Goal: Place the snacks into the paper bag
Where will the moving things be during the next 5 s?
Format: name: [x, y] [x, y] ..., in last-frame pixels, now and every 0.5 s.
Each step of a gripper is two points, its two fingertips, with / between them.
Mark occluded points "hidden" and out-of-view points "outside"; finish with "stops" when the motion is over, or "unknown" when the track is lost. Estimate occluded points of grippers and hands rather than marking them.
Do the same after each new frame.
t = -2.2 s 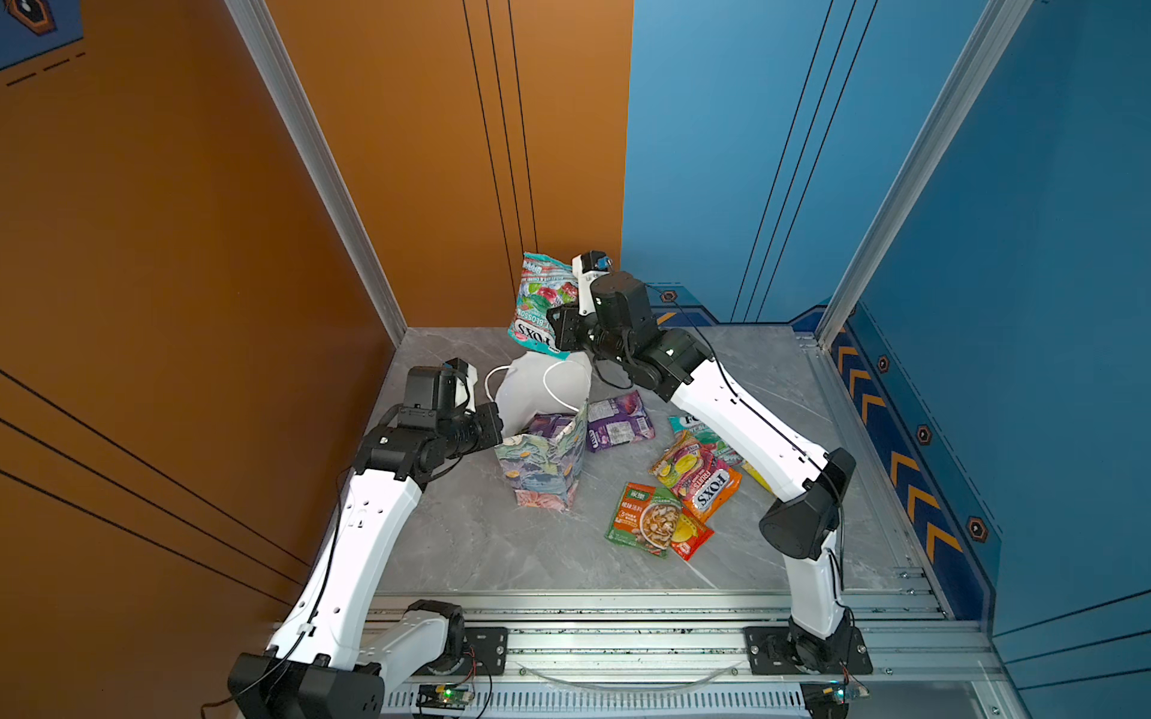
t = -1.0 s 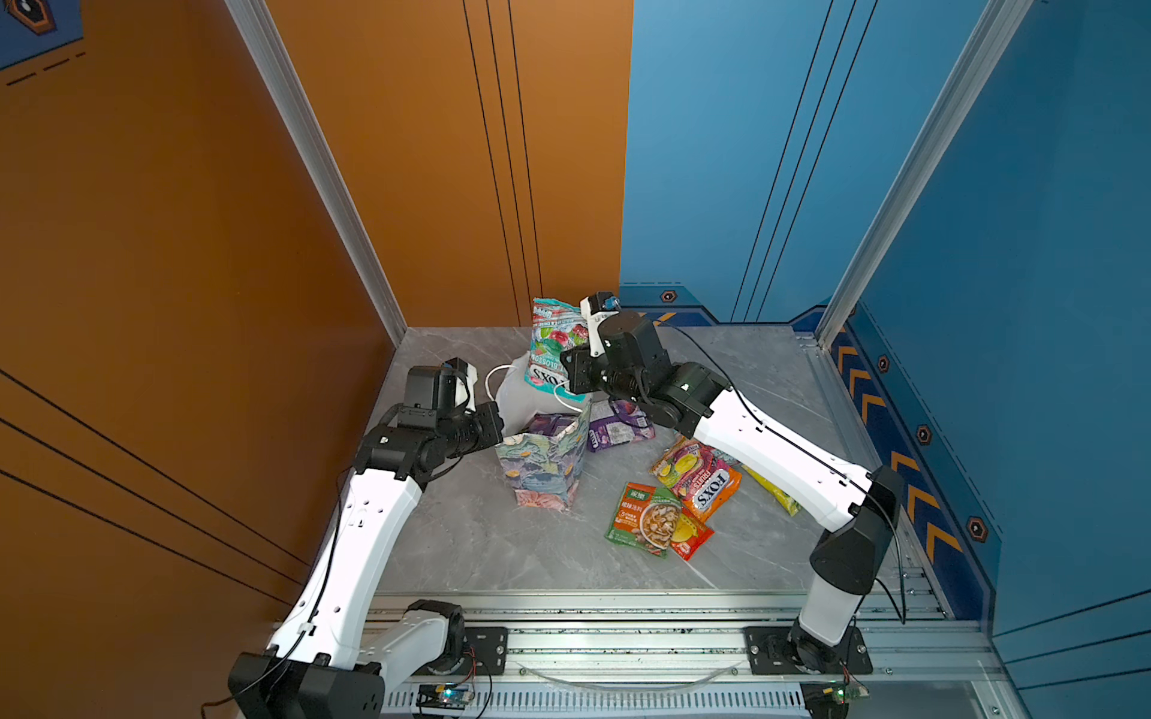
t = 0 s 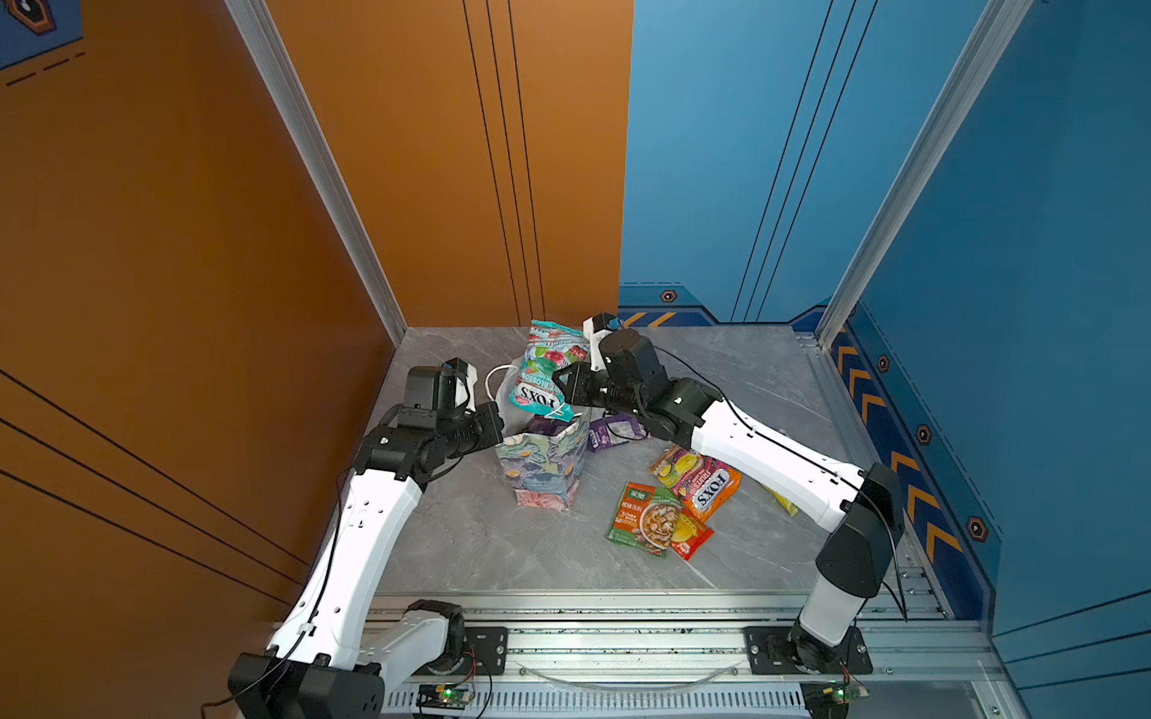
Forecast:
teal Fox's candy bag: [549, 370] [547, 383] [547, 396] [550, 411] [552, 421] stops
orange Fox's candy bag: [696, 476] [696, 476] [696, 476] [696, 476] [696, 476] [696, 476] [696, 476] [684, 475] [672, 473] stops
robot's right gripper: [555, 376]/[561, 377] [557, 394]/[563, 395] [555, 399]/[559, 400] [564, 377]/[579, 385] [655, 357]/[671, 365] [720, 441]/[740, 454] [719, 461]/[748, 481] [704, 465]/[725, 485] [698, 461]/[704, 467] [694, 448]/[712, 462] [688, 475]/[705, 493]

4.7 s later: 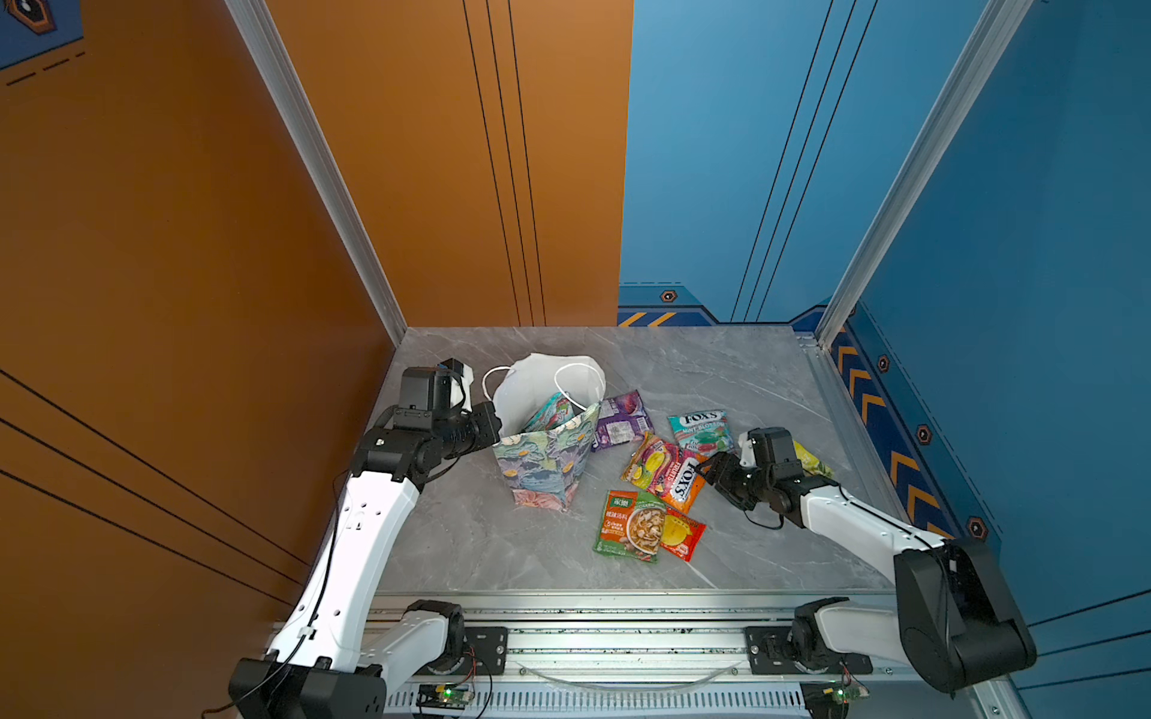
orange Fox's candy bag: [665, 473] [664, 471] [653, 466] [642, 435] [640, 381] [601, 332] [565, 330] [557, 365] [557, 386] [566, 385] [573, 380]
robot's right gripper: [696, 470]/[715, 486] [682, 470]/[698, 489] [671, 468]/[677, 477] [659, 433]/[660, 433] [653, 375]/[654, 375] [629, 309]/[631, 309] [582, 328]/[583, 327] [573, 365]/[573, 364] [573, 381]/[574, 380] [590, 369]/[591, 368] [585, 377]/[586, 376]

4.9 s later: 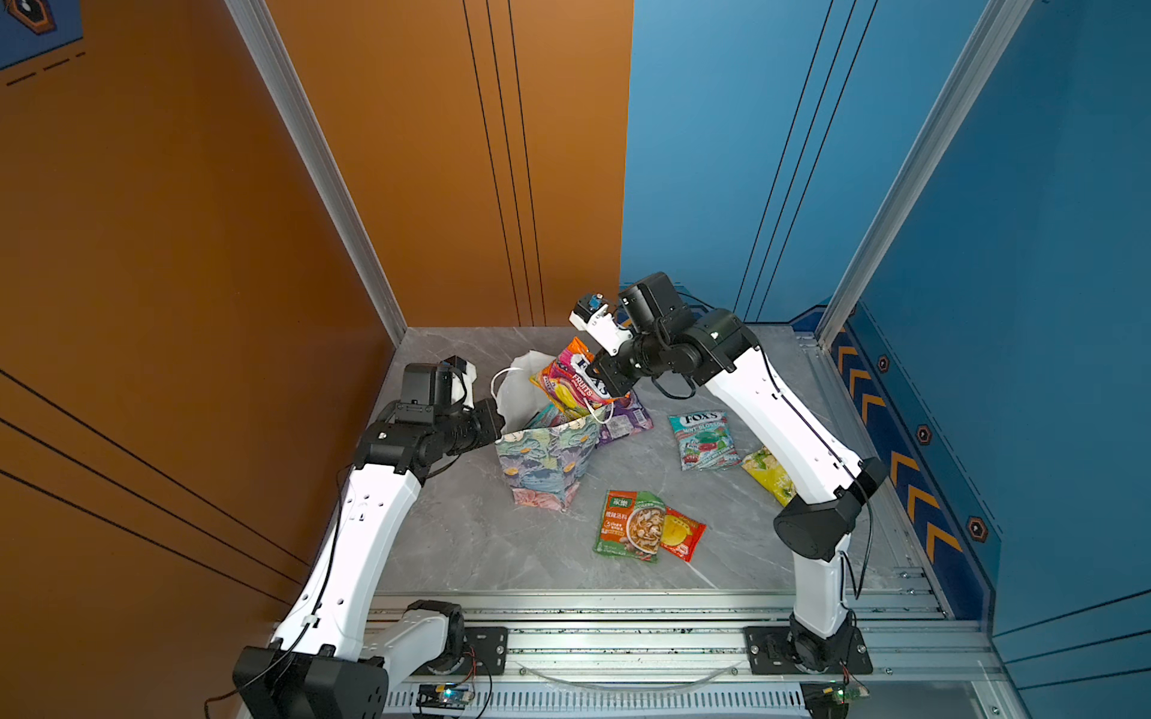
orange Fox's candy bag: [575, 377] [553, 400] [556, 419] stops
purple snack packet: [619, 415] [619, 415] [619, 415] [619, 415] [619, 415] [619, 415] [619, 415] [617, 414] [632, 393] [625, 359] [617, 331]
robot's right gripper: [589, 372]/[590, 371] [563, 397]/[564, 396] [561, 359]/[582, 344] [653, 339]/[676, 339] [656, 375]/[677, 380] [641, 394]/[659, 398] [629, 405]/[646, 409] [634, 409]/[635, 409] [635, 390]/[635, 390] [632, 350]/[633, 350] [630, 320]/[631, 320]

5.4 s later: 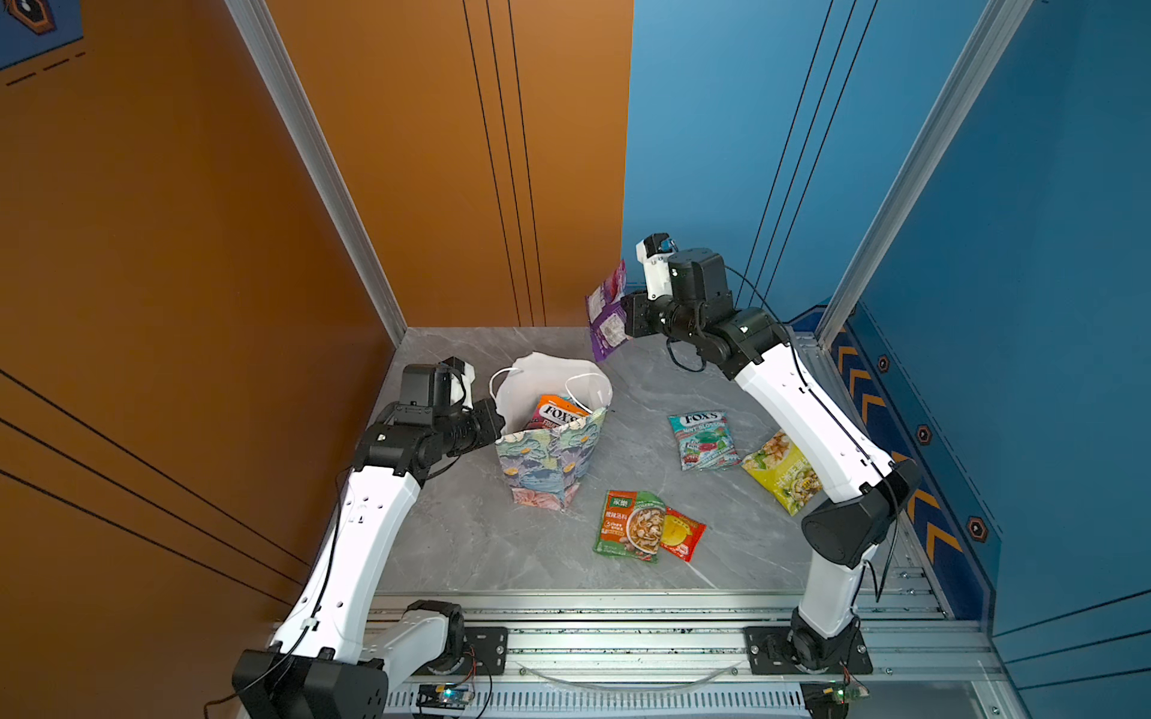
purple snack packet: [610, 311] [570, 322] [545, 341] [549, 363] [555, 378] [549, 398] [548, 406] stops
robot's right gripper: [623, 301]/[624, 301] [596, 281]/[597, 281] [558, 334]/[559, 334] [564, 349]/[564, 348] [572, 364]/[572, 363] [559, 389]/[560, 388] [551, 394]/[556, 387] [576, 347]/[595, 336] [664, 368]/[688, 367] [710, 458]/[735, 465] [789, 454]/[817, 482]

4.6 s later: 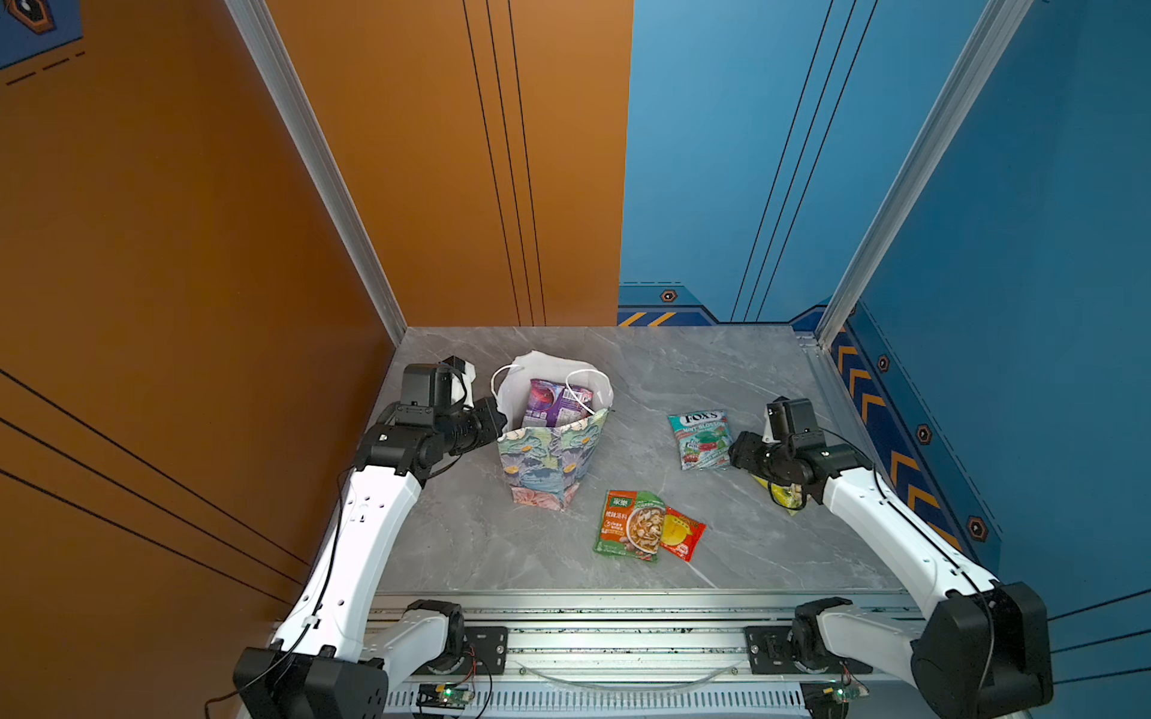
yellow chip bag: [786, 471] [786, 471] [786, 471] [781, 459] [768, 436] [768, 403] [688, 381] [648, 417] [664, 439] [664, 451] [663, 449]
robot's right gripper: [730, 451]/[755, 462] [802, 466]/[827, 499] [807, 474]/[823, 509] [797, 459]/[804, 478] [792, 451]/[792, 452] [773, 392]/[774, 392] [685, 377]/[686, 377] [658, 406]/[659, 406] [691, 432]/[697, 434] [699, 443]/[716, 454] [686, 454]/[702, 470]

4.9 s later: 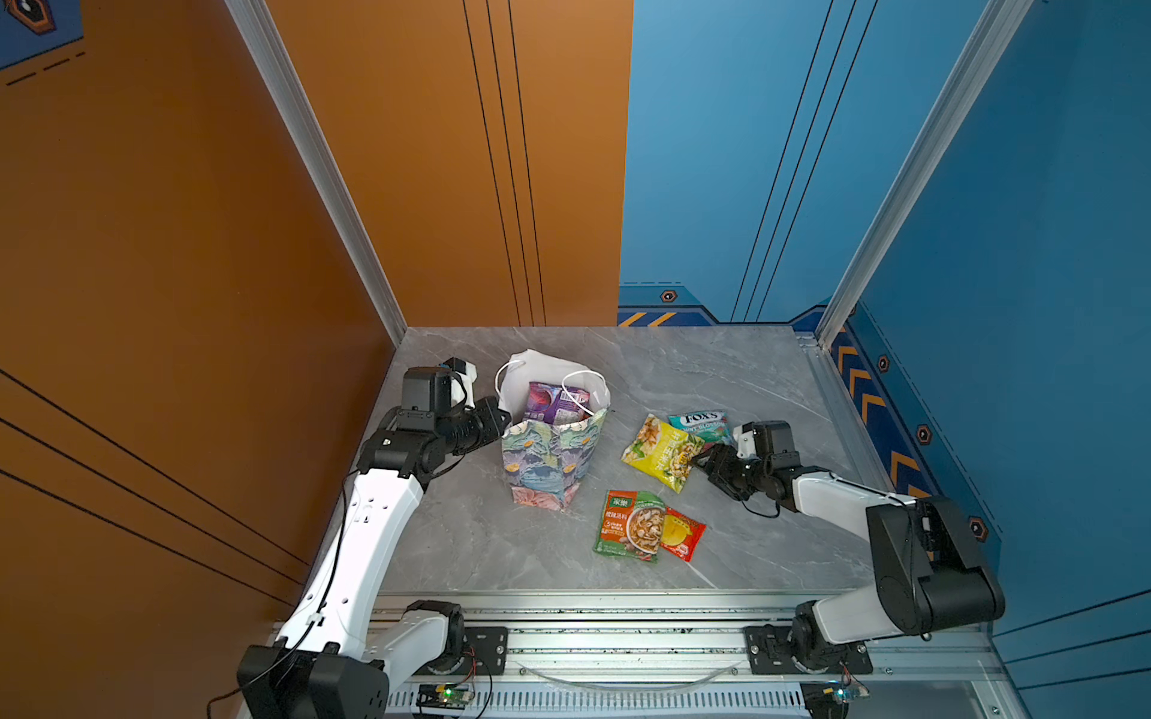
yellow chip bag: [664, 451] [662, 443] [661, 436] [654, 423] [623, 390] [591, 357] [560, 340] [553, 372] [557, 385] [564, 383] [561, 392]
robot's right gripper: [692, 462]/[708, 478] [676, 453]/[688, 468] [680, 456]/[680, 456] [676, 426]/[677, 427] [672, 352]/[673, 352] [620, 314]/[621, 314] [587, 342]/[587, 342] [580, 369]/[581, 368] [575, 387]/[576, 387] [589, 374]/[590, 374] [576, 396]/[576, 395]

